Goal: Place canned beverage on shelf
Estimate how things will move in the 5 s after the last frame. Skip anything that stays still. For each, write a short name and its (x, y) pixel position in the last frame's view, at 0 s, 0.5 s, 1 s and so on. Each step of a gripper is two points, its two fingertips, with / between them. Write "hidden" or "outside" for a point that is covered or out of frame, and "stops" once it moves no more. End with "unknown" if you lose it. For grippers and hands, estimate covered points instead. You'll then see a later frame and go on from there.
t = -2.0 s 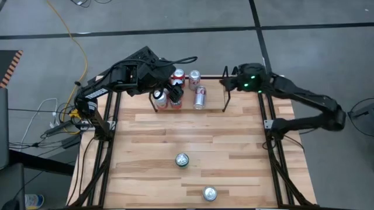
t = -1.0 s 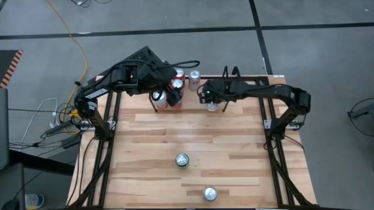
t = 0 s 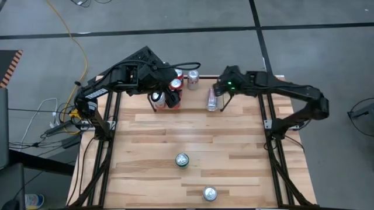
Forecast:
silver Diet Coke can: (213, 99) (210, 99) (206, 98) (203, 98) (200, 98) stops
robot's left gripper: (173, 75)/(182, 89) (173, 75)/(182, 89) (171, 77)/(179, 90) (171, 76)/(179, 91) (171, 77)/(179, 91) (171, 77)/(179, 91) (171, 77)/(179, 91) (163, 69)/(172, 84) stops
robot's right gripper: (215, 84)/(224, 81) (211, 89)/(220, 87) (202, 98)/(211, 96) (201, 97)/(210, 96) (196, 102)/(205, 101) (197, 104)/(205, 101) (199, 106)/(205, 103) (200, 102)/(204, 100) (198, 96)/(205, 91) (194, 102)/(204, 97) (198, 108)/(206, 103)

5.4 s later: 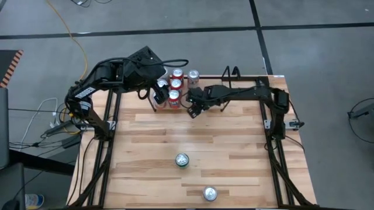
silver Diet Coke can: (199, 100) (198, 90) (198, 81) (196, 81) (194, 81) (194, 82) (196, 80) (191, 83) (192, 96) (193, 94) (192, 91)
robot's left gripper: (162, 69)/(171, 84) (174, 65)/(179, 79) (181, 57)/(184, 74) (190, 65)/(189, 83) (201, 69)/(200, 86) (200, 72)/(199, 86) (198, 70)/(198, 84) (193, 73)/(193, 87) (198, 89)/(195, 102) (199, 91)/(196, 102) (197, 86)/(196, 97)
robot's right gripper: (195, 109)/(203, 103) (197, 88)/(206, 81) (193, 89)/(200, 77) (193, 88)/(199, 76) (191, 90)/(197, 77) (192, 88)/(198, 75) (197, 89)/(204, 74) (213, 91)/(220, 77) (220, 89)/(228, 75) (225, 93)/(234, 80) (226, 94)/(234, 81)

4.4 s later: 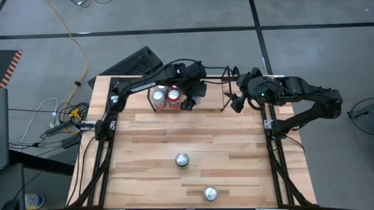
robot's left gripper: (199, 91)/(197, 103) (197, 87)/(196, 97) (196, 89)/(195, 99) (198, 88)/(196, 100) (198, 83)/(198, 95) (185, 74)/(187, 87) (176, 75)/(180, 89) (174, 79)/(178, 93) (173, 80)/(176, 94) stops
robot's right gripper: (225, 92)/(234, 79) (226, 94)/(234, 81) (226, 94)/(234, 81) (226, 94)/(234, 81) (226, 94)/(234, 81) (214, 92)/(223, 81) (196, 94)/(205, 84) (192, 98)/(202, 88) (187, 100)/(196, 90) (190, 101)/(195, 94) (194, 103)/(196, 94)

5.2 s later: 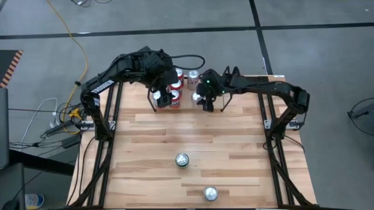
robot's right gripper: (196, 101)/(197, 92) (198, 101)/(197, 92) (198, 101)/(197, 89) (198, 92)/(200, 80) (198, 93)/(207, 85) (198, 93)/(208, 87) (196, 95)/(206, 89) (196, 97)/(206, 90) (195, 100)/(204, 93) (196, 100)/(203, 93) (196, 97)/(199, 89)

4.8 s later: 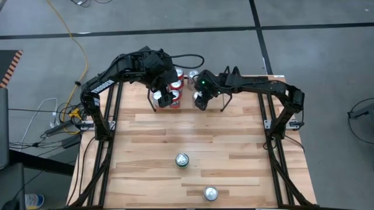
robot's right gripper: (196, 99)/(200, 92) (196, 99)/(197, 90) (195, 99)/(196, 90) (196, 98)/(196, 89) (195, 95)/(196, 84) (198, 100)/(199, 95) (201, 96)/(201, 96) (200, 86)/(200, 86) (194, 103)/(194, 103) (199, 94)/(199, 94) (201, 91)/(201, 91)

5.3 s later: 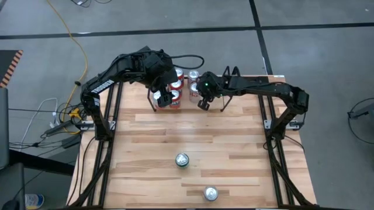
robot's left gripper: (172, 82)/(175, 95) (172, 82)/(175, 96) (175, 82)/(178, 96) (175, 65)/(178, 83) (154, 65)/(157, 83) (154, 72)/(159, 87) (151, 75)/(156, 89) stops
robot's right gripper: (199, 93)/(199, 93) (199, 90)/(199, 90) (199, 89)/(199, 89) (212, 82)/(212, 82) (221, 85)/(221, 85) (205, 89)/(205, 89) (201, 91)/(201, 91) (199, 89)/(199, 89) (196, 86)/(196, 86) (196, 87)/(196, 87) (194, 92)/(194, 92)

